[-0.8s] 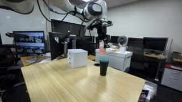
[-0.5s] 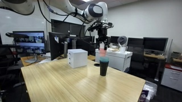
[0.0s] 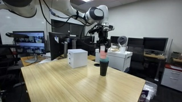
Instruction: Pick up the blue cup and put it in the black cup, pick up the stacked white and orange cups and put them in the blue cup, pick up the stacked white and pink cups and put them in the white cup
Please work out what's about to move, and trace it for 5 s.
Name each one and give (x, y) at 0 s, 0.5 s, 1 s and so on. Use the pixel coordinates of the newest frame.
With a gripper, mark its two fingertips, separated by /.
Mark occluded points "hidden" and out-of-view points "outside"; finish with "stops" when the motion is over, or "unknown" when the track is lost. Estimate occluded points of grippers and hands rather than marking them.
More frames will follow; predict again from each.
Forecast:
stacked white and pink cups: (103, 53) (104, 52) (104, 54) (104, 55) (104, 56) (104, 56) (104, 55) (106, 56) stops
gripper: (106, 53)/(101, 53) (107, 52)/(102, 52) (107, 55)/(102, 54) (107, 56)/(102, 56) (108, 57)/(101, 56) (108, 56)/(100, 56) (106, 48)/(99, 48) (100, 44)/(94, 45) (91, 52)/(84, 51) (89, 53)/(82, 53) (89, 53)/(82, 53)

